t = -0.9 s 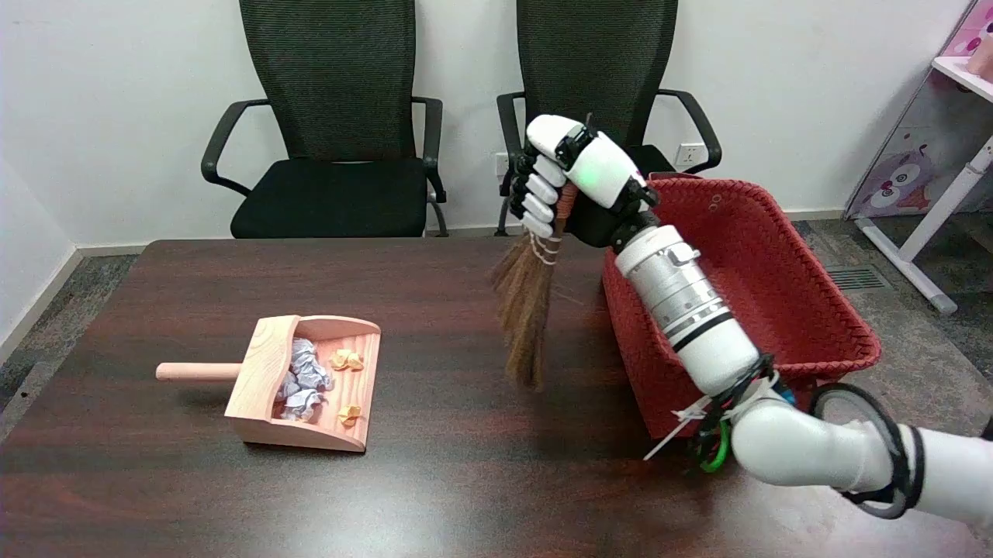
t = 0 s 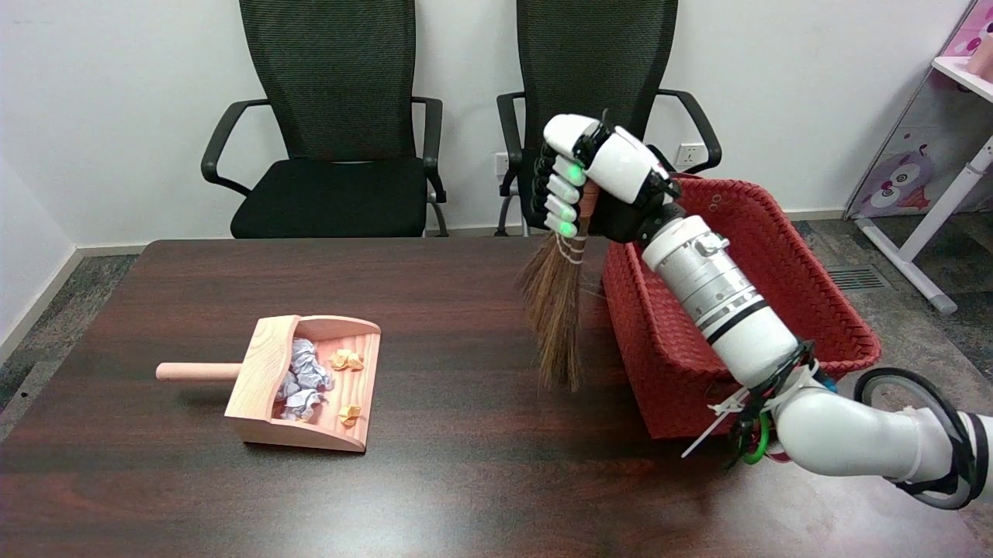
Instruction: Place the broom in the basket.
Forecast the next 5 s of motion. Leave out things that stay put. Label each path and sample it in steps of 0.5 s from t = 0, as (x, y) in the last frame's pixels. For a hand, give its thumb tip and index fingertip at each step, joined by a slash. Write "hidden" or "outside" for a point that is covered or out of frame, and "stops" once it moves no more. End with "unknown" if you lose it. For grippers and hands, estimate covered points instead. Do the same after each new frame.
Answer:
straw hand broom: (563, 279) (606, 189) (660, 132) (689, 147) (702, 188) (699, 228) (673, 285) (661, 313) (658, 322) stops
white five-fingered robot hand: (549, 133)/(580, 178) (606, 22)/(638, 67) outside (712, 0)/(735, 23) (697, 34)/(725, 75) (679, 94)/(709, 134) (647, 167)/(678, 206) (614, 205)/(645, 243) (585, 240)/(597, 211) (624, 196)/(609, 167) (655, 161)/(618, 132)

